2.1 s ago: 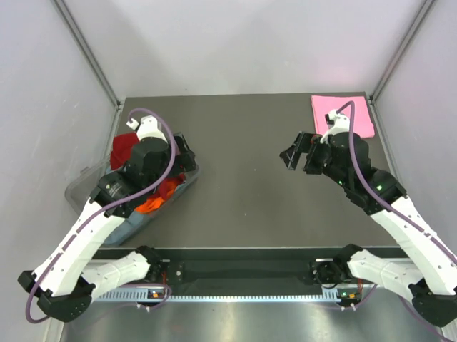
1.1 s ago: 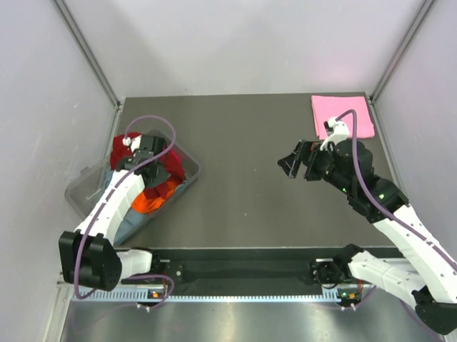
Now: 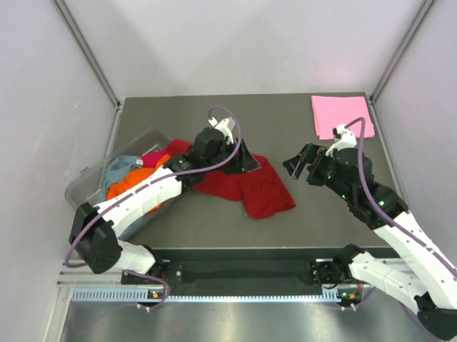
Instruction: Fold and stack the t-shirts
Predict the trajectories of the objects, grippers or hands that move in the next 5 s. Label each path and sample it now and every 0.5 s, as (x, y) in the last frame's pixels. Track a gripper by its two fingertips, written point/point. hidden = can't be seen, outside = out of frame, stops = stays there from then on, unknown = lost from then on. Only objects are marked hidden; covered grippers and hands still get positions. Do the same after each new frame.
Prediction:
dark red t-shirt: (234, 180) (229, 177) (228, 177) (228, 177) (228, 177) (236, 174) (258, 167) (279, 159) (258, 186) (275, 192) (275, 190)
robot's left gripper: (248, 166)/(259, 165) (190, 162)/(208, 158) (172, 173)/(189, 168) (154, 177)/(167, 170) (161, 181)/(170, 176) (170, 171)/(170, 171) (168, 112)/(168, 112) (171, 95)/(171, 95) (184, 112)/(184, 112) (235, 144)/(235, 144) (233, 121)/(237, 119)
robot's right gripper: (284, 162)/(307, 166) (270, 186)/(288, 191) (270, 198)/(285, 205) (267, 199)/(279, 205) (267, 201)/(279, 208) (267, 201)/(276, 206) (287, 161)/(287, 161) (376, 143)/(376, 143) (356, 147)/(356, 147) (358, 175)/(358, 175) (359, 163)/(360, 163)

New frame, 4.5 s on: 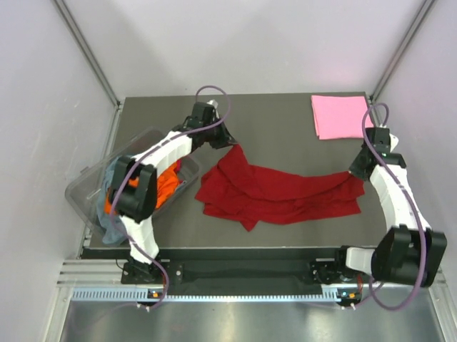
dark red t-shirt: (276, 192) (275, 190) (274, 188) (273, 187) (273, 187) (273, 187) (282, 189) (291, 190) (297, 192) stops
robot's left gripper: (235, 142)/(235, 142) (232, 121)/(237, 119) (216, 153)/(223, 153) (212, 171)/(220, 171) (213, 170)/(221, 171) (212, 169)/(220, 170) (218, 176)/(227, 175) (218, 188)/(224, 183) (220, 197)/(224, 193) (221, 201)/(226, 197) (225, 195)/(225, 195)
robot's right gripper: (357, 175)/(357, 175) (360, 163)/(361, 164) (346, 155)/(352, 159) (342, 187)/(346, 194) (346, 199)/(348, 203) (349, 208)/(349, 208) (382, 215)/(382, 215) (383, 216)/(384, 219) (378, 208)/(380, 215) (379, 206)/(380, 212) (375, 204)/(376, 210)

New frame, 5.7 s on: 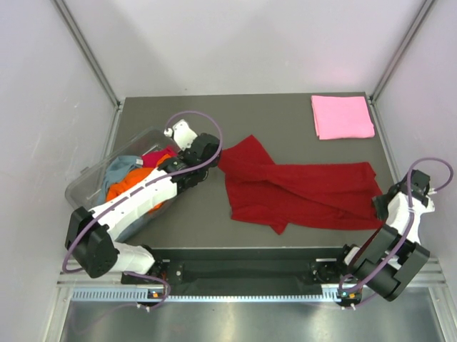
dark red t-shirt: (294, 191) (294, 191) (294, 191) (294, 187) (294, 180) (290, 167) (288, 171) (288, 179) (287, 188) stops
robot's left gripper: (208, 153)/(208, 153) (208, 153)/(208, 153) (209, 153)/(209, 153) (209, 152)/(209, 152) (210, 123)/(210, 123) (209, 109)/(209, 109) (202, 113)/(202, 113) (217, 158)/(217, 158) (217, 157)/(217, 157) (218, 154)/(218, 154) (218, 150)/(218, 150)
robot's right gripper: (374, 209)/(376, 213) (368, 214)/(369, 219) (366, 215)/(366, 218) (373, 210)/(373, 210) (391, 161)/(391, 161) (369, 132)/(369, 132) (379, 153)/(379, 153) (363, 199)/(365, 201) (363, 198)/(365, 201) (371, 198)/(374, 202) (372, 204)/(375, 209)

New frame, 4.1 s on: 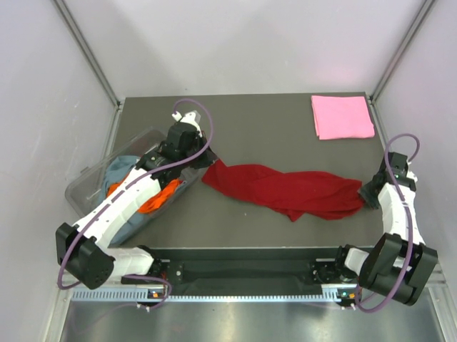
dark red t-shirt: (287, 190) (287, 189) (286, 189) (285, 188) (284, 185) (284, 185) (284, 185) (284, 185) (284, 185) (290, 177) (308, 152)
robot's left gripper: (216, 157)/(216, 157) (219, 151)/(219, 151) (217, 150)/(217, 150) (217, 148)/(217, 148) (214, 132)/(214, 132) (203, 128)/(203, 128) (210, 130)/(210, 130) (211, 130)/(211, 130) (211, 130)/(211, 130) (212, 120)/(212, 120) (210, 74)/(210, 74)
robot's right gripper: (363, 199)/(366, 202) (373, 198)/(375, 202) (371, 205)/(374, 210) (373, 204)/(373, 204) (377, 191)/(377, 191) (380, 180)/(383, 183) (354, 179)/(358, 185) (345, 187)/(349, 193) (347, 190)/(350, 195) (365, 173)/(365, 173) (432, 106)/(432, 106)

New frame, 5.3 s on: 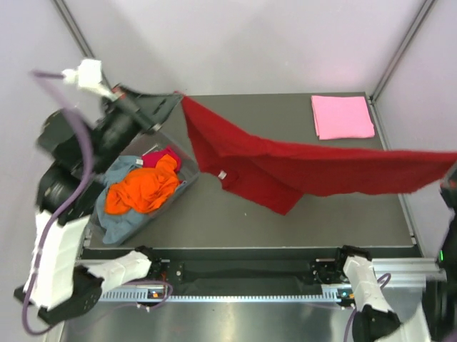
dark red t-shirt: (298, 162) (290, 190) (287, 192) (296, 116) (290, 145) (281, 177) (276, 183) (277, 176) (279, 173) (281, 170) (282, 168)
robot's left gripper: (179, 93)/(179, 93) (124, 101)/(124, 101) (213, 78)/(213, 78) (182, 50)/(182, 50) (123, 62)/(123, 62) (175, 42)/(175, 42) (216, 85)/(216, 85) (225, 84)/(225, 84) (223, 78)/(223, 78) (225, 79)/(225, 79) (218, 89)/(218, 89)
robot's right gripper: outside outside (389, 110)/(389, 110) (431, 87)/(431, 87) outside (423, 101)/(423, 101) (355, 123)/(355, 123) (349, 103)/(349, 103) (354, 94)/(354, 94) (360, 91)/(360, 91) (360, 112)/(360, 112)

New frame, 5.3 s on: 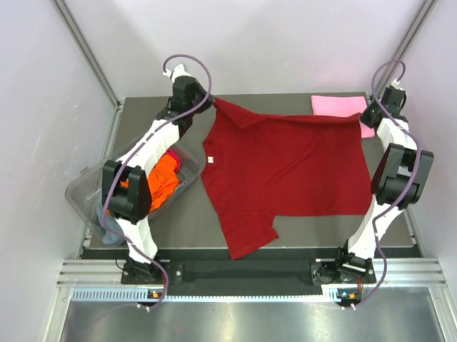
dark red t-shirt: (282, 171) (283, 179) stops
robot's left gripper: (212, 97)/(212, 97) (223, 143)/(223, 143) (221, 151)/(221, 151) (216, 153)/(216, 153) (219, 160)/(219, 160) (215, 167)/(219, 166) (215, 161)/(221, 161) (215, 167)/(221, 167) (232, 207)/(237, 208) (224, 219)/(232, 221) (231, 218)/(234, 219)
robot's right gripper: (361, 119)/(361, 119) (360, 139)/(360, 139) (363, 143)/(363, 143) (364, 145)/(364, 145) (364, 151)/(364, 151) (368, 148)/(373, 152) (371, 185)/(376, 191) (374, 209)/(378, 215) (374, 210)/(377, 215) (377, 210)/(377, 210) (378, 209)/(378, 209)

